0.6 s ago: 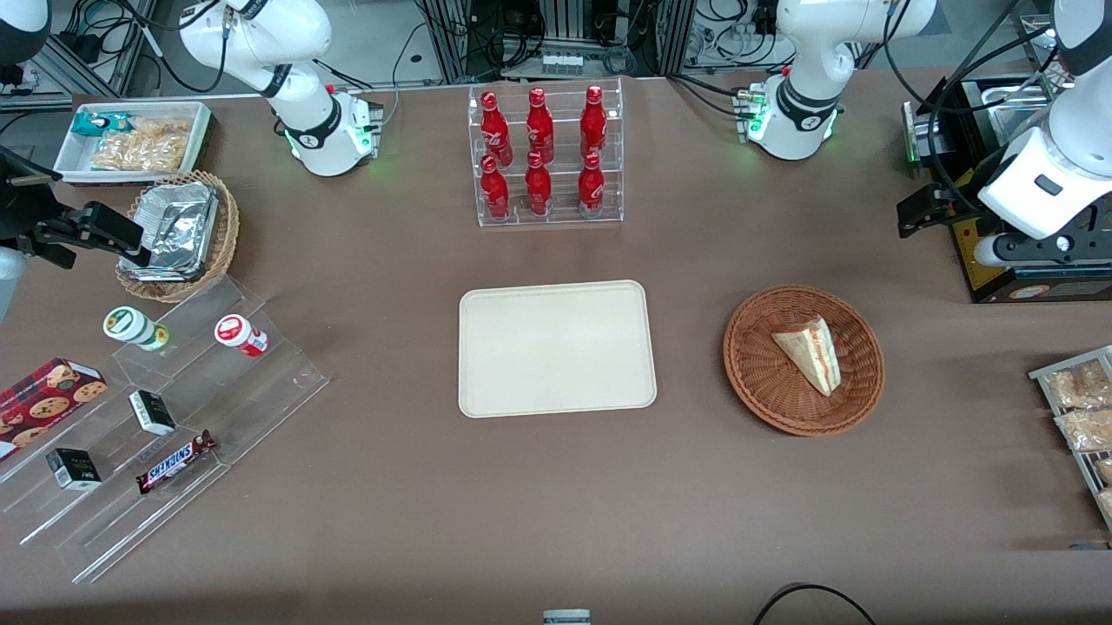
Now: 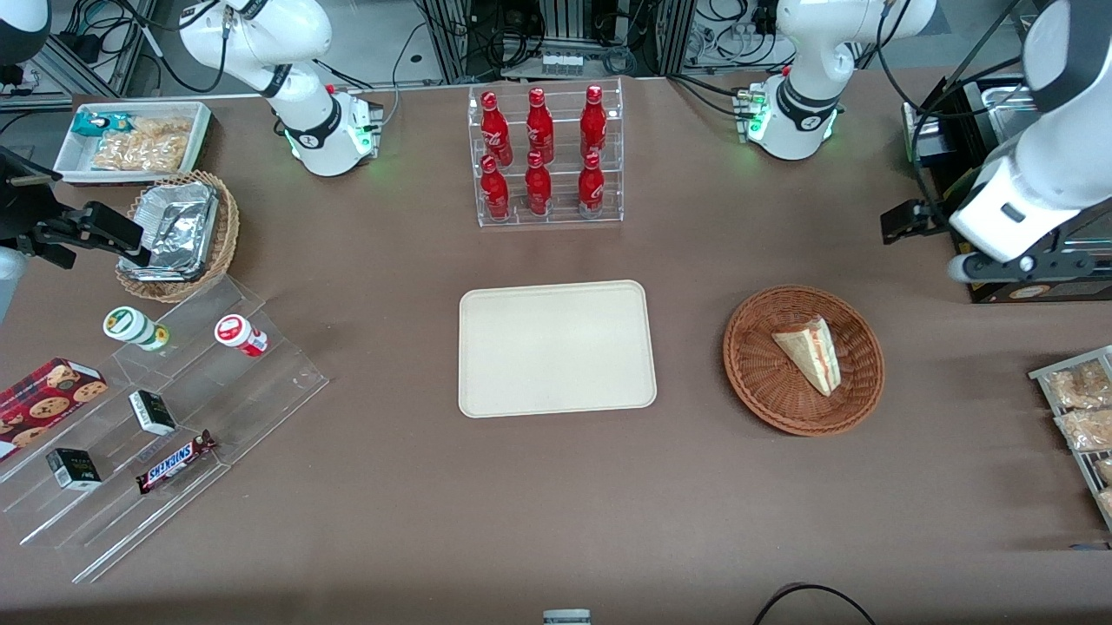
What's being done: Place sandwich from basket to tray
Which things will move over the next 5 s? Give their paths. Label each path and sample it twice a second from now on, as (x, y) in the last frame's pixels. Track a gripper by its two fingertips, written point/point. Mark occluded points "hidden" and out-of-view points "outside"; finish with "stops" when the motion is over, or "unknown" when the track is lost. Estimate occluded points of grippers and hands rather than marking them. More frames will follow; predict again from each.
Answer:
triangular sandwich: (810, 354) (810, 354) (810, 354) (810, 354) (810, 354) (808, 354) (792, 351) (775, 349) (736, 351) (660, 357) (585, 350)
gripper: (889, 238)/(957, 236) (848, 282)/(906, 280) (820, 302)/(873, 300) (807, 322)/(853, 305) (806, 341)/(839, 310) (796, 350)/(828, 321) (796, 348)/(816, 332) (812, 328)/(820, 324) (737, 321)/(745, 321) (652, 332)/(660, 331) (579, 325)/(587, 324)

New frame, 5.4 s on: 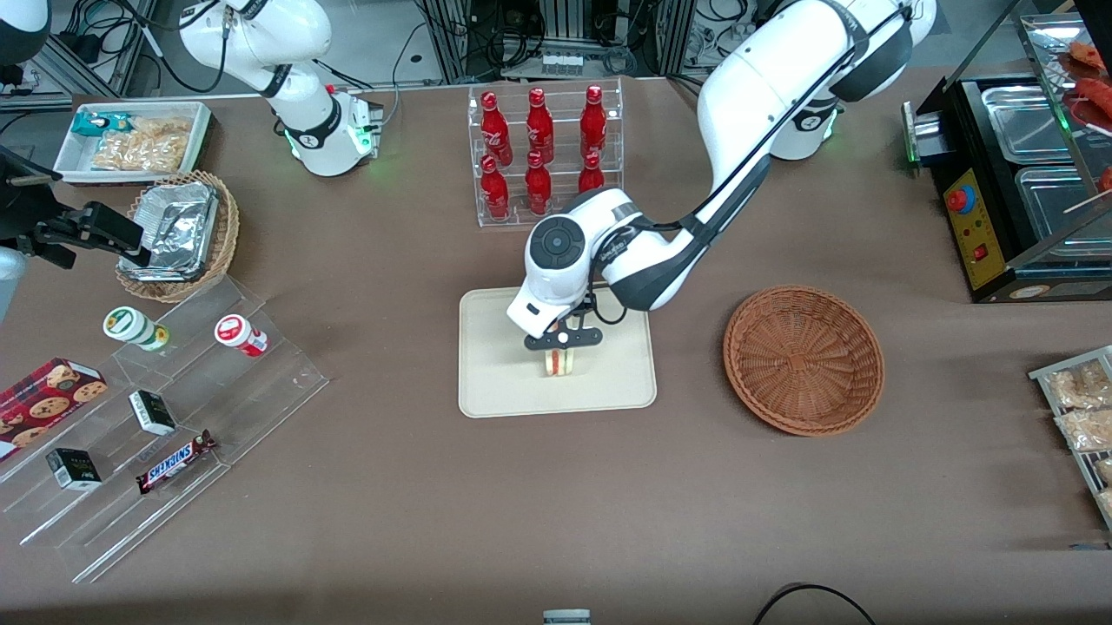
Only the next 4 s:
gripper: (556, 320)/(564, 319) (549, 321)/(563, 319) (537, 329)/(585, 322) (595, 335)/(645, 319) (684, 353)/(736, 335) (751, 327)/(806, 315) (806, 284)/(867, 277) (876, 252)/(941, 252) (929, 246)/(999, 247)

